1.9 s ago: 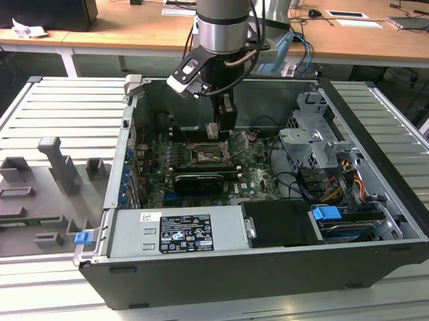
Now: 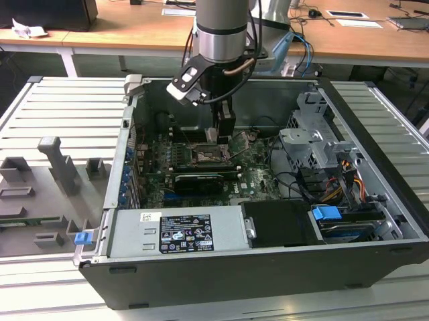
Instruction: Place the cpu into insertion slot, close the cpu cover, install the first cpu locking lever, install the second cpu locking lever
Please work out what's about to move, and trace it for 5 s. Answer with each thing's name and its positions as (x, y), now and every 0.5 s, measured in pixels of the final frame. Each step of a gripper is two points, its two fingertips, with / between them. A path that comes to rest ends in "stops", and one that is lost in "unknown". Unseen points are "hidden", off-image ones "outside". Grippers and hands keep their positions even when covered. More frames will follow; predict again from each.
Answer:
square silver CPU: (217, 134) (217, 136) (215, 138) (213, 139) (211, 140) (210, 140) (209, 140) (208, 142) (208, 144) (208, 145) (208, 147)
gripper: (222, 145)/(218, 131) (221, 147)/(218, 132) (221, 149)/(218, 135) (218, 151)/(215, 137) (215, 151)/(212, 137) (214, 152)/(211, 138) (213, 152)/(210, 138) (212, 153)/(209, 139) (211, 154)/(209, 140) (210, 156)/(208, 142) (210, 157)/(208, 144)

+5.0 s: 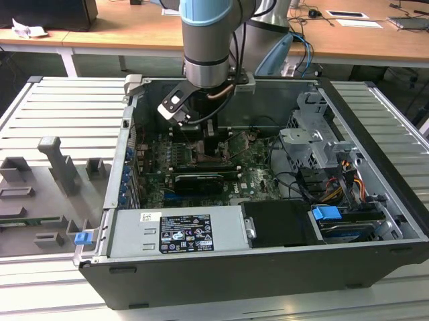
gripper: (210, 157)/(208, 144) (210, 159)/(208, 146) (210, 160)/(209, 146) (210, 161)/(209, 148) (211, 162)/(209, 149) (211, 163)/(209, 148) (211, 162)/(209, 146) (211, 158)/(210, 150) stops

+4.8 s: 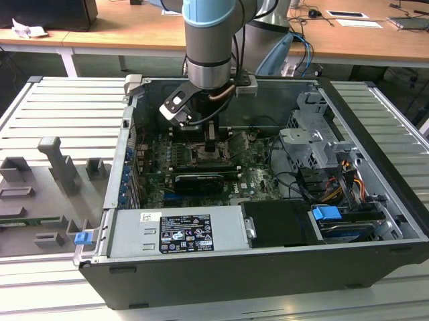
gripper: (210, 153)/(210, 153) (211, 151)/(211, 151) (211, 148)/(211, 148) (211, 147)/(211, 147) (211, 147)/(211, 147) (211, 146)/(211, 146) (211, 146)/(211, 145) (211, 145)/(211, 145) stops

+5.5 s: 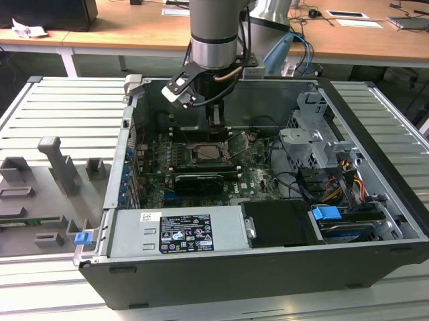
gripper: (214, 141)/(214, 141) (215, 141)/(215, 140) (217, 140)/(217, 140) (217, 138)/(217, 138) (218, 137)/(218, 137) (219, 137)/(219, 137) (220, 134)/(220, 134) (222, 134)/(222, 133) (226, 133)/(226, 133) (229, 133)/(229, 133) (231, 133)/(231, 133)

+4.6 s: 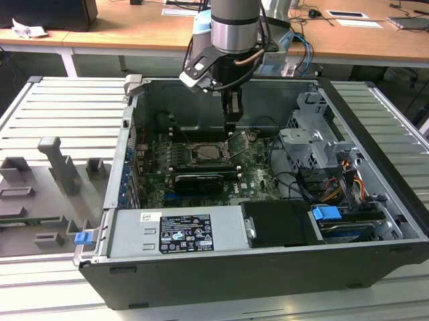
gripper: (229, 133)/(229, 133) (232, 133)/(232, 133) (235, 133)/(235, 133) (238, 133)/(238, 133) (241, 133)/(241, 133) (248, 133)/(248, 132) (251, 134)/(251, 134) (251, 138)/(251, 137) (255, 139)/(255, 139) (257, 141)/(257, 141) (254, 142)/(254, 142)

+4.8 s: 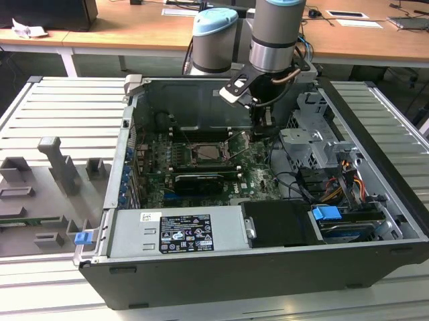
gripper: (256, 142)/(256, 142) (254, 142)/(254, 142) (252, 143)/(252, 142) (251, 143)/(251, 142) (251, 143)/(251, 142) (250, 143)/(250, 142) (250, 143)/(250, 142) stops

